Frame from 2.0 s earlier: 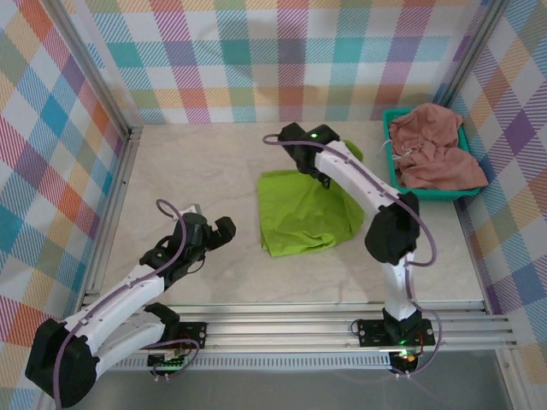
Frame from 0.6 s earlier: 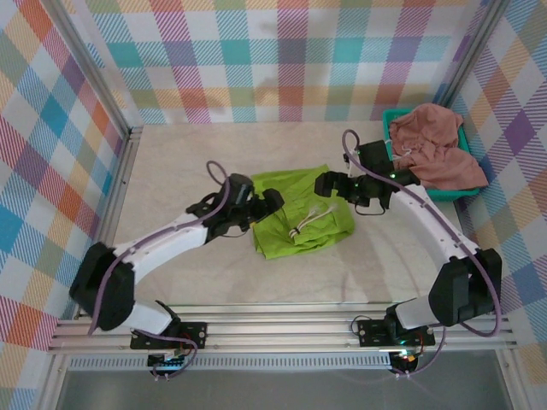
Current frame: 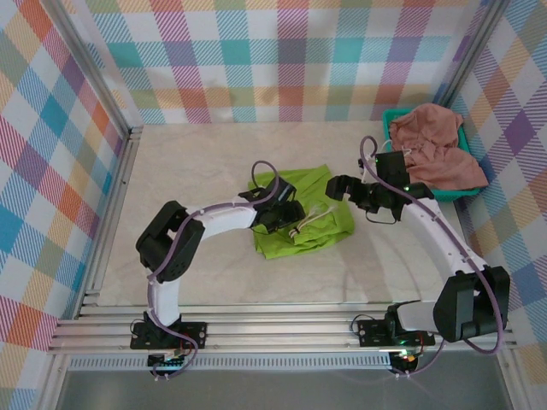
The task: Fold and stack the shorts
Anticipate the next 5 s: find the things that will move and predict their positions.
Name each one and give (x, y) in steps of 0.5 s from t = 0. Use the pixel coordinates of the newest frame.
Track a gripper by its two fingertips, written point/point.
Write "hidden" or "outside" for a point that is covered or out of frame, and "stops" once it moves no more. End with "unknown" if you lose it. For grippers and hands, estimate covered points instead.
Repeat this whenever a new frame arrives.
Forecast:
green shorts: (302, 212) (301, 211) (298, 210) (287, 211) (279, 212) (277, 215) (275, 216) (274, 216) (274, 216) (274, 216) (294, 223)
robot's left gripper: (281, 224)/(299, 216) (285, 219)/(294, 216) (293, 206)/(294, 206) (293, 188)/(294, 188) (290, 170)/(291, 169) (263, 192)/(263, 192) (231, 210)/(255, 203) (265, 202)/(286, 193) (255, 219)/(276, 207) (206, 180)/(226, 168) (207, 199)/(228, 186)
robot's right gripper: (328, 191)/(352, 199) (329, 195)/(352, 204) (330, 198)/(353, 207) (333, 195)/(356, 204) (333, 195)/(357, 204) (333, 194)/(356, 203) (330, 201)/(352, 210) (320, 194)/(338, 203) (297, 202)/(312, 213) (275, 203)/(292, 215) (297, 225)/(316, 239)

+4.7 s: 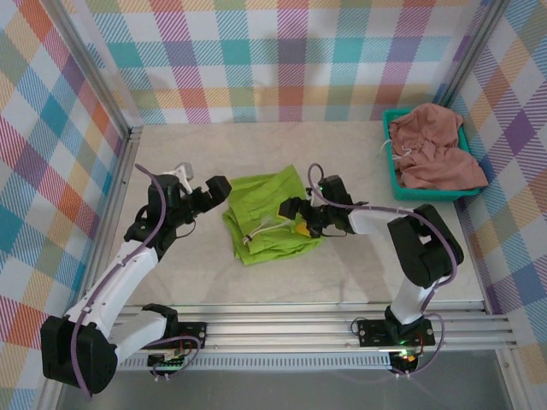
green shorts: (274, 216) (307, 227) (327, 234) (328, 235) (316, 223) (299, 215) (276, 212) (257, 209) (245, 211) (200, 224) (163, 227)
robot's left gripper: (207, 195)/(227, 183) (207, 201)/(228, 188) (206, 200)/(227, 187) (206, 199)/(226, 187) (206, 201)/(226, 188) (205, 200)/(225, 188) (202, 201)/(223, 188) (241, 201)/(262, 189) (246, 218)/(269, 208) (185, 233)/(206, 215) (150, 238)/(164, 213)
robot's right gripper: (278, 215)/(295, 228) (323, 224)/(341, 241) (301, 208)/(323, 218) (305, 224)/(325, 238) (312, 218)/(330, 235) (277, 195)/(293, 213) (231, 195)/(249, 212) (294, 162)/(310, 178) (320, 186)/(339, 202) (327, 196)/(346, 211) (335, 199)/(355, 214)

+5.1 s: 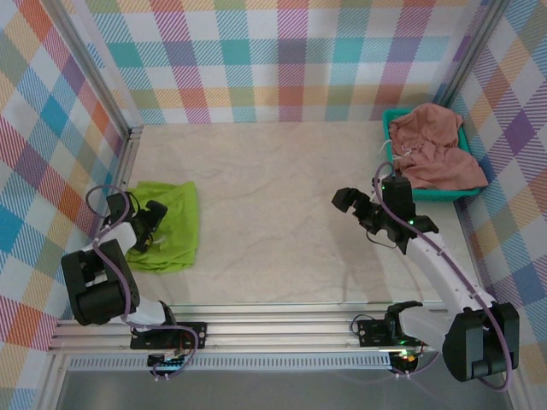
pink shorts: (433, 151) (433, 151) (433, 151) (433, 151) (433, 151) (432, 150) (424, 148) (374, 153) (329, 165) (313, 201) (313, 201)
robot's left gripper: (147, 238)/(161, 213) (137, 208)/(154, 185) (195, 205)/(217, 193) (202, 218)/(226, 207) (202, 220)/(226, 209) (201, 220)/(225, 209) (200, 219)/(223, 208) (197, 217)/(221, 206) (196, 217)/(219, 205) (198, 216)/(221, 204) (299, 203)/(324, 214)
robot's right gripper: (335, 199)/(355, 215) (337, 198)/(359, 211) (379, 148)/(407, 161) (415, 161)/(439, 174) (408, 180)/(423, 186) (417, 163)/(417, 163) (408, 124)/(409, 124) (321, 83)/(321, 83) (270, 88)/(270, 88) (243, 144)/(267, 139) (370, 164)/(394, 178)

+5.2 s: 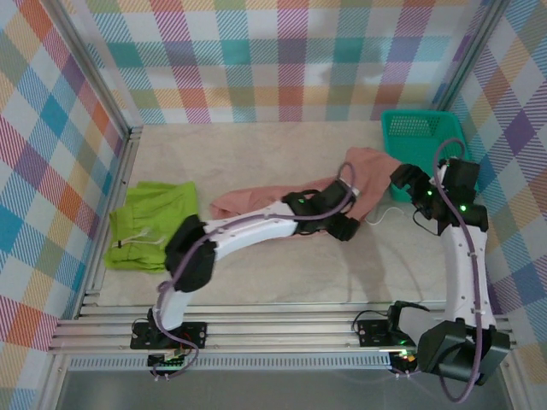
pink shorts: (313, 201) (313, 201) (299, 194) (286, 188) (278, 188) (277, 187) (277, 187) (271, 185) (257, 180) (239, 178) (254, 207)
robot's left gripper: (329, 211)/(351, 226) (339, 212)/(349, 221) (344, 209)/(344, 209) (257, 118)/(257, 118) (221, 145)/(247, 140) (223, 205)/(249, 207) (240, 210)/(254, 212) (250, 203)/(250, 203) (200, 129)/(200, 129) (170, 89)/(173, 88) (209, 168)/(237, 162)
robot's right gripper: (395, 175)/(414, 195) (400, 178)/(416, 199) (399, 179)/(414, 200) (396, 180)/(410, 200) (380, 186)/(396, 203) (339, 202)/(357, 213) (327, 196)/(341, 204) (335, 199)/(335, 199) (342, 156)/(342, 156) (336, 155)/(341, 157) (325, 182)/(347, 190)

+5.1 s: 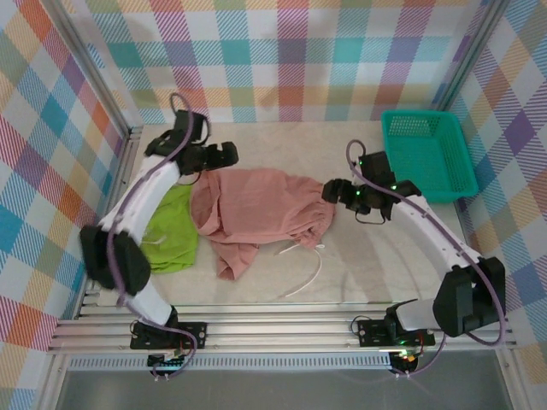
pink shorts: (257, 214) (258, 214) (258, 214) (259, 214) (259, 213) (256, 201) (243, 179) (251, 185) (271, 196) (280, 200) (280, 200)
robot's left gripper: (202, 165)/(231, 157) (194, 207)/(219, 200) (202, 212)/(218, 208) (206, 221)/(215, 219) (208, 214)/(208, 214) (170, 148)/(170, 148) (117, 110)/(117, 110) (128, 64)/(128, 64) (201, 106)/(219, 97) (192, 145)/(221, 134) (214, 247)/(243, 241)
robot's right gripper: (326, 194)/(345, 201) (318, 212)/(332, 219) (316, 219)/(328, 225) (316, 221)/(323, 225) (323, 217)/(323, 217) (336, 177)/(337, 177) (358, 154)/(358, 154) (363, 152)/(363, 152) (348, 140)/(359, 147) (339, 155)/(362, 168) (318, 186)/(340, 196)

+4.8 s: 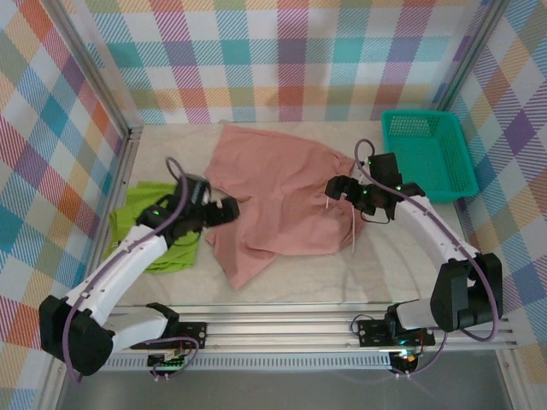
robot's left gripper: (204, 216)/(232, 209) (233, 253)/(259, 252) (246, 247)/(247, 247) (206, 186)/(228, 181) (195, 232)/(220, 224) (207, 254)/(221, 249) (200, 255)/(218, 250) (205, 255)/(219, 252) (213, 254)/(218, 252) stops
robot's right gripper: (328, 191)/(352, 201) (305, 169)/(326, 179) (304, 171)/(325, 181) (312, 165)/(334, 175) (312, 154)/(335, 164) (338, 187)/(361, 199) (346, 207)/(366, 217) (345, 212)/(362, 220) (349, 210)/(367, 217) (360, 207)/(373, 216) (355, 212)/(365, 219)

